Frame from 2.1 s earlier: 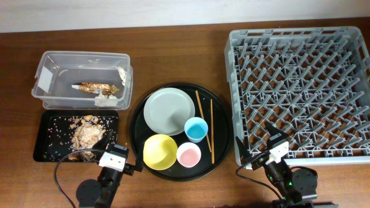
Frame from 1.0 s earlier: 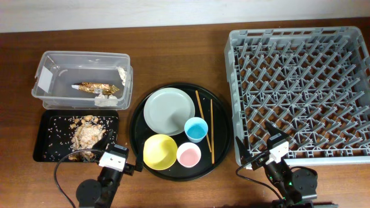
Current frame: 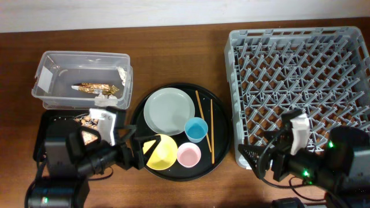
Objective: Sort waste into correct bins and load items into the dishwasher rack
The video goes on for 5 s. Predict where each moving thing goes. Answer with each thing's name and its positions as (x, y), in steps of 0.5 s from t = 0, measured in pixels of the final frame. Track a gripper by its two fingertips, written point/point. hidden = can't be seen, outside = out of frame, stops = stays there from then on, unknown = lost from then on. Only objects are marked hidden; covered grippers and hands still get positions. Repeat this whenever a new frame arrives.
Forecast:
pink cup: (188, 155) (188, 155) (196, 155) (208, 155) (211, 155) (248, 128) (271, 130) (272, 129) stops
blue cup: (196, 129) (196, 129) (196, 129) (196, 129) (196, 129) (196, 129) (196, 129) (196, 129) (196, 129) (201, 127) (212, 130)
robot's left gripper: (135, 128)/(159, 137) (170, 148)/(185, 154) (178, 152)/(178, 152) (201, 141)/(201, 141) (203, 146)/(203, 146) (176, 132)/(193, 144) (168, 138)/(188, 147) (156, 140)/(178, 146) (175, 121)/(192, 125) (191, 126)/(191, 126) (210, 124)/(210, 124)
robot's right gripper: (240, 147)/(263, 134) (244, 154)/(271, 150) (245, 157)/(271, 153) (225, 164)/(233, 140) (213, 171)/(214, 156) (258, 138)/(273, 139) (268, 128)/(284, 131) (256, 118)/(287, 124) (252, 144)/(281, 143) (250, 149)/(278, 144) (231, 152)/(244, 130)

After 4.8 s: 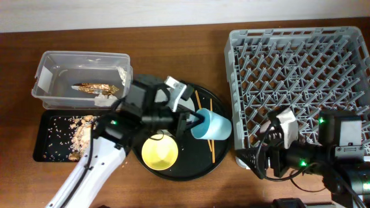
blue cup: (211, 125) (214, 136) (273, 124) (307, 121) (304, 128) stops
yellow bowl: (160, 152) (160, 152) (160, 152) (160, 152) (160, 152) (160, 152) hidden hidden (108, 134) (136, 138) (167, 152)
robot's left gripper: (203, 120)/(203, 120) (211, 126)/(211, 126) (206, 114)/(209, 132) (200, 115)/(205, 129) (198, 117)/(205, 130) (169, 151)/(185, 155) (173, 161)/(173, 161) (119, 135)/(119, 135) (124, 128)/(124, 128) (162, 136)/(162, 136) (174, 152)/(185, 155)
robot's right gripper: (237, 153)/(257, 137) (218, 154)/(223, 132) (243, 140)/(254, 133) (302, 122)/(317, 131) (288, 119)/(313, 134) (274, 134)/(301, 139) stops

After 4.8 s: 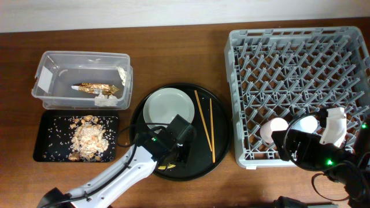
yellow bowl: (166, 151) (169, 152) (170, 153) (170, 153) (170, 153) (170, 153) (170, 153) (170, 153) (174, 150) (236, 107) (288, 78)
robot's left gripper: (179, 155)/(182, 155) (157, 140)/(187, 146) (120, 130)/(157, 132) (109, 123)/(147, 124) (99, 127)/(134, 134) (104, 130)/(135, 135) stops
robot's right gripper: (272, 134)/(300, 140) (272, 134)/(301, 140) (272, 135)/(301, 140) (272, 134)/(301, 140) (272, 134)/(301, 140) (272, 134)/(301, 140) (271, 126)/(299, 131) (205, 153)/(227, 147) (184, 150)/(199, 150) (215, 125)/(215, 125) (325, 77)/(325, 78)

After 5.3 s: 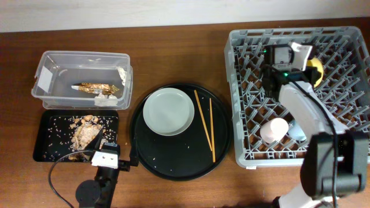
yellow bowl: (311, 72) (285, 88) (277, 91) hidden hidden (277, 91) hidden (277, 91) stops
pale grey plate: (169, 112) (169, 112) (169, 112) (207, 92) (259, 65) (301, 58) (284, 60) (279, 60) stops
robot's right gripper: (320, 74)/(320, 74) (270, 90)/(284, 84) (180, 126)/(192, 126) (187, 131)/(187, 131) (261, 90)/(261, 90) (328, 64)/(328, 64) (271, 65)/(285, 61) (192, 130)/(206, 124) (200, 136)/(200, 136) (200, 119)/(213, 115) (201, 127)/(201, 127)

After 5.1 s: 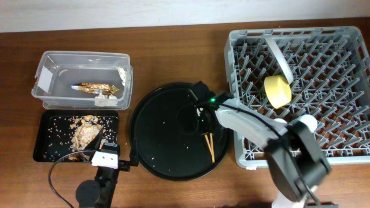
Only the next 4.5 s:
wooden chopstick: (201, 124) (250, 91) (247, 99) (245, 106) stops
wooden chopstick: (210, 131) (210, 130) (212, 129) (214, 128) (238, 96) (243, 107) stops
robot's right gripper: (203, 128)/(203, 128) (249, 99)/(250, 99) (200, 123)/(213, 120) (211, 132)/(211, 132) (248, 90)/(248, 90) (226, 107)/(257, 97) (272, 130)/(313, 119) (265, 130)/(296, 129) (259, 125)/(288, 123) (259, 125)/(288, 123)

